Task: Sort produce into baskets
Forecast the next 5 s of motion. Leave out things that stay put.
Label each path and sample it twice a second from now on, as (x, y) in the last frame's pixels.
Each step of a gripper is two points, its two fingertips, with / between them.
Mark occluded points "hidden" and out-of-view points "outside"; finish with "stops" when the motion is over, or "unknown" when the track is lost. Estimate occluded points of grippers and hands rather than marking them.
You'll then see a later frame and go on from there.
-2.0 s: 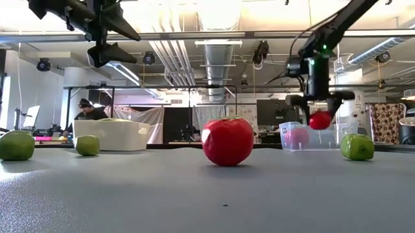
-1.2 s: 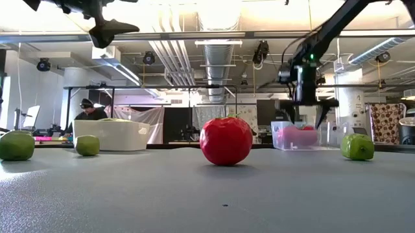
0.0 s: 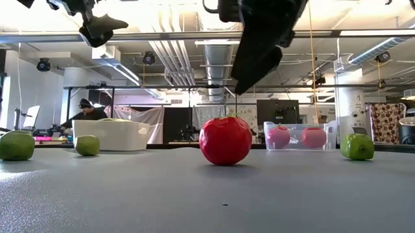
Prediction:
red tomato: (226, 141) (226, 140) (229, 127) (254, 108) (282, 115) (278, 126) stops
robot's left gripper: (126, 24)/outside (126, 25)/outside (129, 30)/(123, 2) (133, 33)/(127, 6) (153, 39)/(153, 16) (155, 28)/(156, 6) (147, 30)/(147, 8) (154, 20)/outside (152, 11)/outside (150, 7)/outside (147, 11)/outside
robot's right gripper: (233, 73)/(237, 89) (216, 122)/(224, 126) (222, 137)/(227, 138) (255, 90)/(262, 89) (279, 118)/(289, 117) (269, 123)/(282, 122) (276, 94)/(292, 96) outside outside outside outside

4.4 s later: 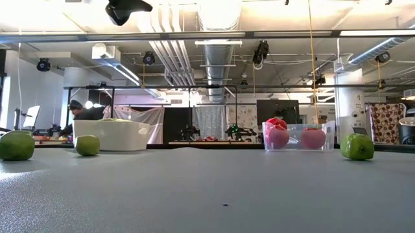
red tomato: hidden hidden hidden (340, 62) (295, 112) (297, 129) (295, 137) stops
green lime: (87, 146) (87, 146) (87, 146) (87, 146) (87, 146) (87, 146) (87, 146) (87, 146) (111, 122) (130, 104) hidden
robot's left gripper: (151, 7)/outside (147, 11)/outside (148, 7)/outside outside outside (126, 4)/outside (91, 83)/(92, 68) (69, 126)/(95, 131) (79, 154)/(106, 154) (124, 90)/(133, 85) outside
robot's right gripper: outside outside outside (284, 74)/(309, 83) (284, 115)/(304, 120) (280, 119)/(305, 123) (250, 57)/(271, 69) (279, 13)/(292, 40) (284, 14)/(296, 41) (295, 32)/(310, 51) (305, 52)/(326, 64)

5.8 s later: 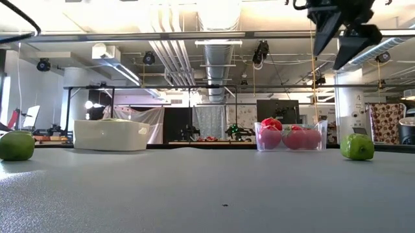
green lime: (16, 146) (16, 146) (19, 146) (29, 147) (37, 147) (38, 148) (27, 148) (3, 98) hidden hidden hidden
robot's left gripper: outside outside (13, 136)/(29, 141) (21, 153)/(42, 156) (51, 97)/(56, 95) (35, 111)/(60, 106) (20, 164)/(45, 161) outside outside outside outside
robot's right gripper: (315, 52)/(333, 66) (315, 42)/(331, 55) (322, 43)/(339, 57) (330, 54)/(347, 66) (347, 50)/(354, 66) (355, 47)/(355, 64) (373, 28)/(379, 54) (347, 69)/(372, 97) (324, 65)/(350, 88) (353, 41)/(371, 53) (327, 116)/(365, 111)

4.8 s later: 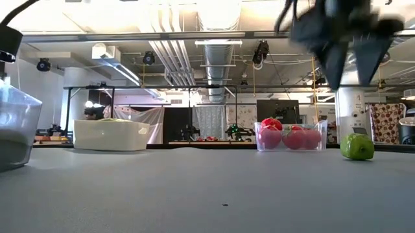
glossy green lime: (357, 147) (359, 146) (317, 136) (240, 143) (176, 149) (167, 150) (167, 151) (166, 151) (148, 116) hidden hidden
robot's left gripper: outside (0, 56)/outside outside outside (107, 49)/(97, 26) (165, 96)/(158, 89) (179, 127)/(168, 129) (182, 148)/(150, 161) (171, 146)/(164, 145) outside outside
robot's right gripper: (335, 87)/(364, 82) (341, 145)/(382, 139) (303, 143)/(322, 146) (189, 132)/(199, 134) (177, 142)/(189, 141) (271, 12)/(270, 37) outside/(311, 32) (322, 37)/(314, 74) (316, 75)/(311, 89) (285, 92)/(287, 96) (308, 77)/(317, 88)

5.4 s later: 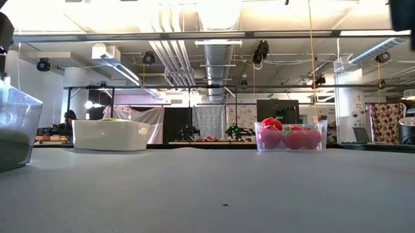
green lime: hidden hidden hidden hidden (372, 89) (302, 118) (227, 148) (217, 149) (217, 149) (217, 149) (206, 150)
robot's left gripper: outside outside (28, 45)/(1, 20) (93, 17)/outside (47, 33)/outside (35, 38)/outside (5, 29)/outside (82, 45)/(58, 14) (202, 68)/(200, 48) (217, 102)/(216, 89) (235, 154)/(236, 155)
robot's right gripper: (402, 31)/outside outside outside outside outside (259, 138)/(265, 144) (217, 142)/(226, 144) (261, 29)/(280, 76) outside outside outside

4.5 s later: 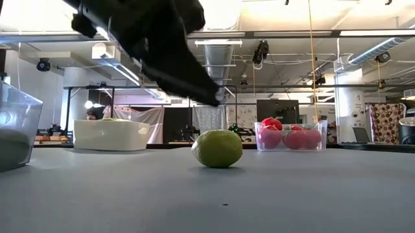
green lime: (217, 149) (206, 150) (155, 106) (6, 16) hidden hidden hidden hidden hidden hidden hidden
robot's left gripper: (217, 102)/(216, 89) (235, 154)/(236, 155) (199, 114)/(195, 107) (5, 18)/outside outside outside outside outside (165, 13)/outside (191, 44)/(192, 24) (156, 43)/(151, 24)
robot's right gripper: outside outside outside outside outside outside outside/(219, 2) outside/(221, 12) (290, 51)/(292, 66) (298, 33)/(288, 46) (324, 34)/(308, 48)

